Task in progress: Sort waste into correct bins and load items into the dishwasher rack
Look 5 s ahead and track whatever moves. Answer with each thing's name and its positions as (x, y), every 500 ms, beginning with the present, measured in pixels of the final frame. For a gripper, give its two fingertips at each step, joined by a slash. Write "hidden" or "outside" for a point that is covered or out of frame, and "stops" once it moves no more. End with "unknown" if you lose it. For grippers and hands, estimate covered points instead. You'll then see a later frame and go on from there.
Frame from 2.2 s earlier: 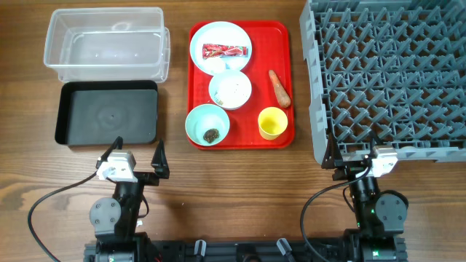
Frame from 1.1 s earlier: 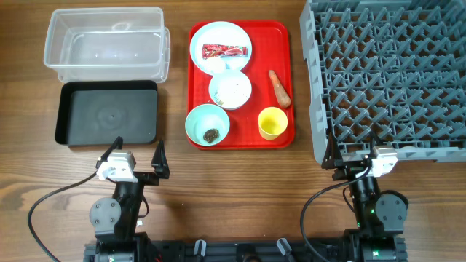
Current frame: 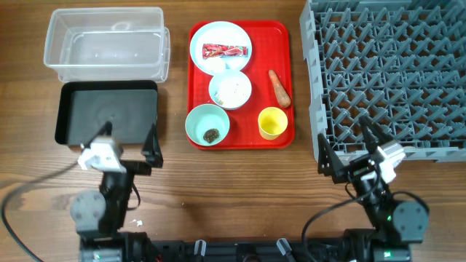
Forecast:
red candy wrapper: (225, 51) (225, 51) (225, 51) (225, 51) (226, 48) (222, 40) hidden hidden (113, 52) (107, 52) (106, 51)
crumpled white tissue: (215, 65) (215, 65) (215, 65) (215, 65) hidden hidden hidden hidden (137, 49) stops
robot's left gripper: (110, 121)/(152, 123) (123, 44)/(163, 43) (206, 33)/(237, 41) (215, 42)/(239, 57) (209, 49)/(232, 62) (221, 54)/(221, 55) (210, 31)/(210, 31) (137, 20)/(137, 20) (114, 31)/(145, 18) (152, 47)/(184, 40) (206, 75)/(239, 81)
robot's right gripper: (320, 133)/(358, 116) (312, 91)/(348, 76) (308, 86)/(341, 77) (308, 91)/(340, 83) (308, 91)/(340, 84) (307, 91)/(340, 84) (307, 91)/(340, 84) (307, 91)/(340, 83) (307, 91)/(340, 83) (308, 87)/(341, 79) (314, 80)/(349, 77)

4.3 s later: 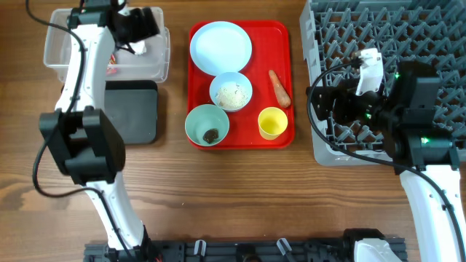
yellow cup: (272, 123) (272, 123) (272, 123) (272, 123) (272, 123) (268, 113) (255, 63) (264, 64) (275, 69) (299, 67) (325, 63)
robot's left gripper: (130, 38)/(160, 28) (181, 66)/(215, 65) (238, 95)/(262, 103) (257, 114)/(276, 123) (262, 119)/(269, 123) (257, 116)/(257, 116) (242, 65)/(242, 65) (260, 70)/(260, 70) (269, 76)/(269, 76) (265, 73)/(266, 72) (243, 71)/(250, 71)
robot's right gripper: (307, 90)/(340, 82) (308, 84)/(342, 76) (337, 73)/(371, 79) (338, 77)/(372, 84) (338, 77)/(371, 84) (336, 76)/(370, 83) (310, 72)/(331, 55) (272, 90)/(278, 60) (267, 84)/(270, 64) (292, 63)/(298, 46) (320, 67)/(331, 70)

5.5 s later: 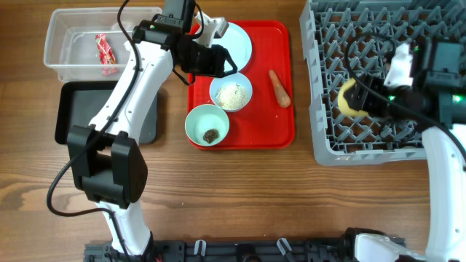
yellow cup: (353, 98) (352, 128) (350, 132) (343, 137) stops
robot's left gripper: (225, 69)/(236, 70) (217, 70)/(229, 71) (213, 70)/(230, 72) (211, 71)/(231, 73) (211, 71)/(231, 74) (205, 76)/(224, 74) (203, 72)/(222, 72) (247, 94)/(262, 103) (250, 99)/(258, 105) (252, 101)/(253, 101) (252, 95)/(253, 95)
robot's right gripper: (346, 98)/(370, 107) (342, 121)/(366, 129) (341, 123)/(368, 131) (339, 121)/(370, 131) (333, 74)/(365, 81) (271, 54)/(296, 56) (262, 60)/(284, 65) (329, 47)/(354, 57) stops

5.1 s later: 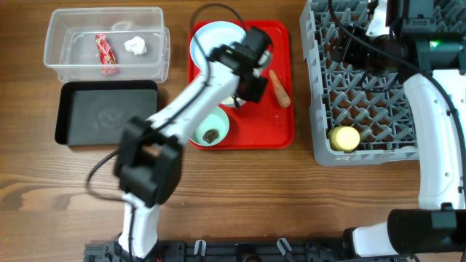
light blue bowl: (230, 88) (151, 92) (116, 95) (97, 97) (91, 99) (87, 101) (94, 92) (120, 82) (168, 85) (216, 89) (239, 91)
white rice: (229, 93) (146, 94) (110, 105) (92, 118) (87, 128) (87, 126) (87, 124) stops
robot's left gripper: (251, 91)/(251, 91) (166, 79)/(166, 79) (115, 86)/(115, 86) (90, 85)/(90, 85) (89, 88)/(89, 88) (75, 87)/(75, 87) (76, 88)/(76, 88) (143, 49)/(143, 49) (247, 91)/(247, 91) (251, 103)/(253, 104) (240, 104)/(253, 111)

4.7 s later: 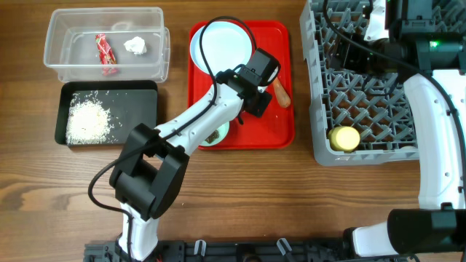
mint green bowl: (208, 125) (208, 125) (207, 125) (205, 125) (179, 116) (135, 102) (124, 94) (129, 95) (146, 86) (185, 107) (209, 121)
brown food scrap: (211, 135) (211, 135) (211, 135) hidden hidden (120, 107) hidden (114, 110) stops
robot's left gripper: (252, 98)/(256, 100) (224, 114)/(243, 121) (225, 137)/(236, 142) (229, 136)/(229, 136) (206, 110)/(206, 110) (138, 91)/(138, 91) (125, 84)/(125, 84) (123, 85)/(123, 85) (151, 80)/(151, 80) (219, 122)/(219, 122) (229, 132)/(229, 132)

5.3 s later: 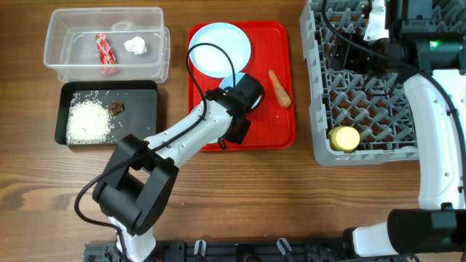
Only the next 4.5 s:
robot's left gripper: (224, 128)/(232, 133) (221, 116)/(245, 127) (228, 75)/(257, 86) (223, 32)/(252, 43) (240, 47)/(263, 58) (236, 54)/(260, 65) (238, 55)/(263, 67) (247, 69)/(273, 78) (268, 76)/(286, 76) (277, 93)/(294, 93)

